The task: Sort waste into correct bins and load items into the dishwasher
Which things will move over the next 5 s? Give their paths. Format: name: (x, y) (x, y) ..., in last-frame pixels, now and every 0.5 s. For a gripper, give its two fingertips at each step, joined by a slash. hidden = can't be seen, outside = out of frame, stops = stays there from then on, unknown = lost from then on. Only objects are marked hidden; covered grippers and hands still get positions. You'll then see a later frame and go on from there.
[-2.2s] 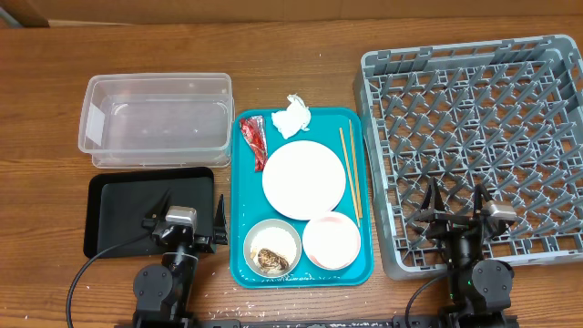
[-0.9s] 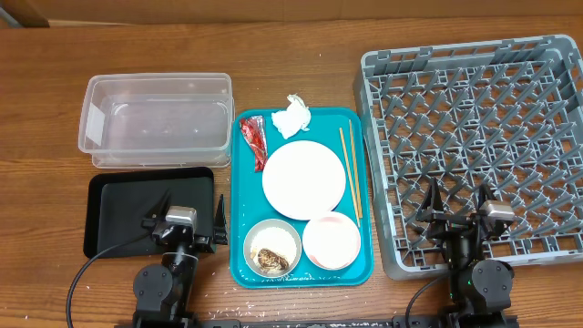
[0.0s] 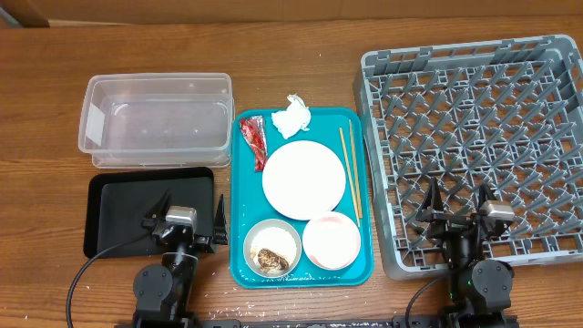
white cup: (332, 241) (332, 241) (332, 241) (332, 241) (332, 241) (332, 241) (332, 244) (332, 216) (322, 167) (313, 162) (351, 168)
robot's left gripper: (172, 190)/(221, 196) (172, 190)/(221, 196) (195, 186)/(239, 200) (187, 174)/(236, 187) (223, 173)/(266, 181) (279, 230)/(311, 244) (307, 238)/(319, 244) (314, 214)/(315, 214) (301, 152)/(301, 152) (305, 161)/(305, 161) (305, 157)/(307, 160)
robot's right gripper: (434, 179)/(482, 185) (434, 179)/(482, 185) (402, 188)/(440, 182) (406, 173)/(446, 171) (391, 150)/(435, 158) (394, 150)/(436, 161) (394, 151)/(437, 162) (394, 153)/(437, 165) (359, 155)/(383, 142) (317, 178)/(328, 152) (311, 176)/(320, 155)

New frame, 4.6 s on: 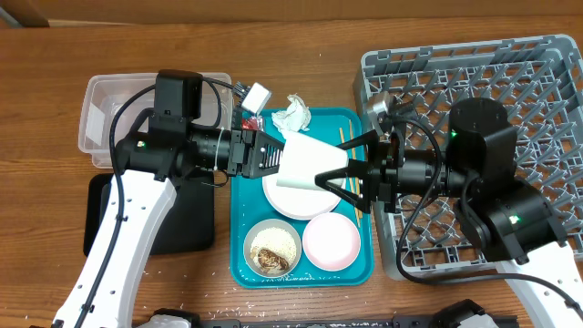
white cup: (312, 163) (361, 169) (410, 175) (412, 204) hidden hidden hidden (409, 213) stops
small pink bowl: (332, 241) (332, 241) (332, 241) (332, 241) (332, 241) (332, 241) (329, 236) (337, 200) (444, 132) (512, 107) (514, 116)
pale pink plate: (303, 179) (303, 179) (303, 179) (303, 179) (303, 179) (303, 179) (301, 171) (300, 166) stops
robot's left gripper: (304, 160)/(304, 160) (301, 155)/(309, 158) (249, 163)/(278, 156) (232, 162)/(268, 166) (223, 175)/(262, 182) (174, 165)/(226, 163) (143, 178)/(201, 168) stops
robot's right gripper: (315, 175)/(325, 152) (315, 175)/(326, 155) (408, 187)/(437, 190) (415, 202)/(445, 214) (395, 189)/(434, 200) (340, 229)/(367, 223) (352, 232)/(360, 231) (368, 212)/(369, 212) (480, 145)/(480, 145) (558, 135)/(559, 136) (561, 133)/(561, 134)

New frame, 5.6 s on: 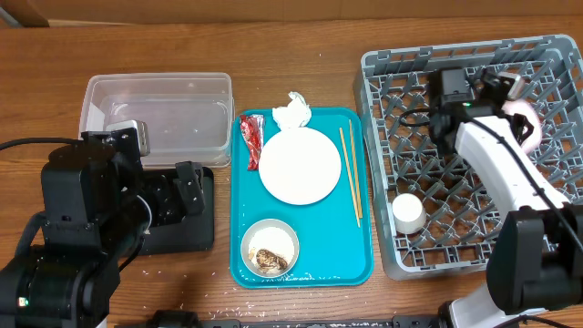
small pink bowl: (517, 126) (498, 150) (498, 150) (498, 150) (498, 150) (498, 150) (498, 150) (498, 150) hidden hidden (498, 150)
pale pink plate: (300, 166) (300, 166) (300, 166) (296, 169) (296, 169) (304, 139) (465, 73) (489, 79) hidden hidden (472, 101)
robot's right gripper: (503, 124)/(533, 132) (432, 111)/(467, 117) (317, 177)/(342, 184) (321, 187)/(335, 194) (328, 194)/(329, 194) (353, 149)/(353, 149) (502, 114)/(502, 114) (526, 111)/(526, 111) (503, 115)/(509, 117) (447, 105)/(480, 115) (334, 169)/(354, 166)

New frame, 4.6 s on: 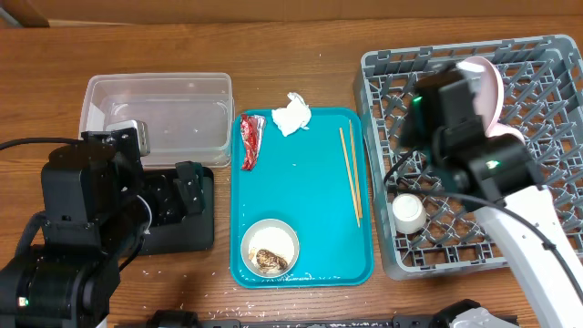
wooden chopstick: (350, 177) (350, 177) (356, 166) (370, 140) (385, 114) (387, 119) (385, 132) (384, 137) stops
wooden chopstick: (355, 169) (355, 169) (355, 169) (355, 169) (355, 169) (355, 169) (355, 169) (357, 157) (359, 131) (367, 115) (394, 135)
robot's right gripper: (413, 114)/(443, 119) (331, 173)/(350, 170) (338, 173)/(355, 171) (344, 181)/(344, 181) (380, 107)/(381, 107) (377, 128)/(397, 125) (328, 158)/(348, 152) (343, 171)/(360, 167) (349, 175)/(349, 175) (381, 107)/(381, 107) (388, 118)/(397, 117)

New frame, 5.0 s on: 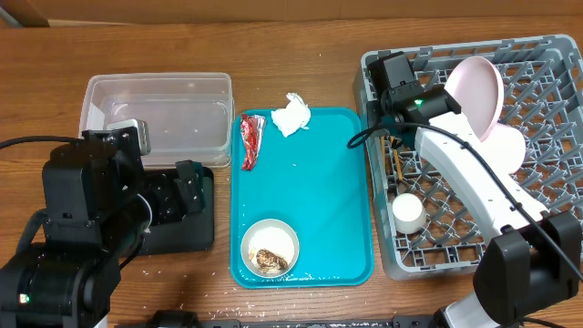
robot's left gripper: (143, 178)/(200, 167) (143, 178)/(200, 167) (143, 178)/(200, 167) (143, 178)/(200, 167) (143, 178)/(200, 168) (143, 179)/(200, 168) (143, 179)/(200, 168) (143, 179)/(200, 168) (220, 173)/(268, 171) (283, 226)/(311, 233) (297, 239)/(310, 243)
robot's right gripper: (388, 118)/(397, 117) (359, 113)/(394, 107) (329, 164)/(379, 143) (437, 152)/(502, 147) (452, 181)/(507, 189) (445, 180)/(492, 189) stops

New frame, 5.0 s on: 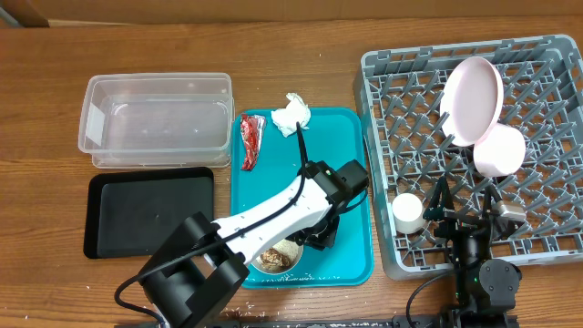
light grey bowl: (274, 245) (275, 233) (250, 212) (210, 191) (193, 198) (182, 192) (172, 187) (174, 193) (215, 156) (374, 106) (431, 110)
brown food scrap: (274, 258) hidden hidden hidden hidden hidden (169, 244) (169, 244) (169, 244) hidden (169, 244)
white rice: (277, 247) (276, 240) (252, 219) (209, 201) (189, 215) (183, 218) (177, 220) (177, 220) (175, 220) (164, 214) (162, 213)
robot's left gripper: (297, 239)/(310, 243) (298, 245)/(298, 245) (293, 222)/(294, 222) (225, 187)/(225, 187) (190, 188)/(190, 188) (185, 186)/(185, 186) (177, 188)/(177, 188) (181, 197)/(181, 197) (211, 161)/(211, 161) (382, 112)/(382, 112) (432, 119)/(432, 119)

